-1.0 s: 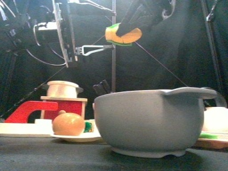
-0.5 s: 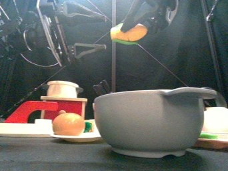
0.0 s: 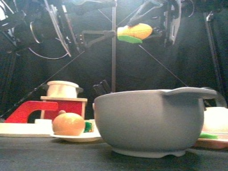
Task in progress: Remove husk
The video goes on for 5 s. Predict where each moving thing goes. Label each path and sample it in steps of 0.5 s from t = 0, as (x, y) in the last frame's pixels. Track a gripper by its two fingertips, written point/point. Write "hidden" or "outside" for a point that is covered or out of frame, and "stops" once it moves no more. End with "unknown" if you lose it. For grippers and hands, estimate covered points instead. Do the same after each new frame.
yellow toy corn cob: (135, 32) (144, 13) (143, 14) (142, 15) (141, 18) (141, 20) (140, 24) (142, 22) (143, 20) (143, 21) (143, 22)
green toy corn husk: (130, 39) (138, 19) (137, 20) (136, 21) (135, 24) (135, 26) (134, 30) (136, 29) (137, 27) (137, 29) (137, 31)
left gripper: (116, 3)/(115, 34) (121, 11)/(118, 40) (132, 6)/(127, 38) (135, 11)/(131, 37) (135, 19)/(133, 31) (136, 18)/(135, 27) (137, 10)/(133, 38) (137, 17)/(132, 43) (141, 8)/(137, 35) (141, 15)/(137, 36) (140, 23)/(137, 37)
right gripper: (129, 25)/(133, 35) (138, 2)/(140, 23) (137, 4)/(139, 25) (136, 5)/(138, 26) (135, 8)/(137, 28) (134, 11)/(137, 30) (133, 15)/(136, 34) (135, 12)/(138, 32) (138, 10)/(140, 31) (136, 11)/(139, 32) (133, 13)/(138, 32)

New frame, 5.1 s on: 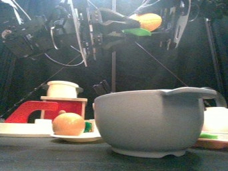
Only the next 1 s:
yellow toy corn cob: (142, 22) (141, 24) (146, 15)
green toy corn husk: (137, 32) (134, 40) (131, 50)
left gripper: (140, 25)/(136, 37) (137, 36)/(134, 43) (130, 54)/(129, 57)
right gripper: (133, 14)/(138, 32) (133, 16)/(138, 33) (141, 2)/(143, 24)

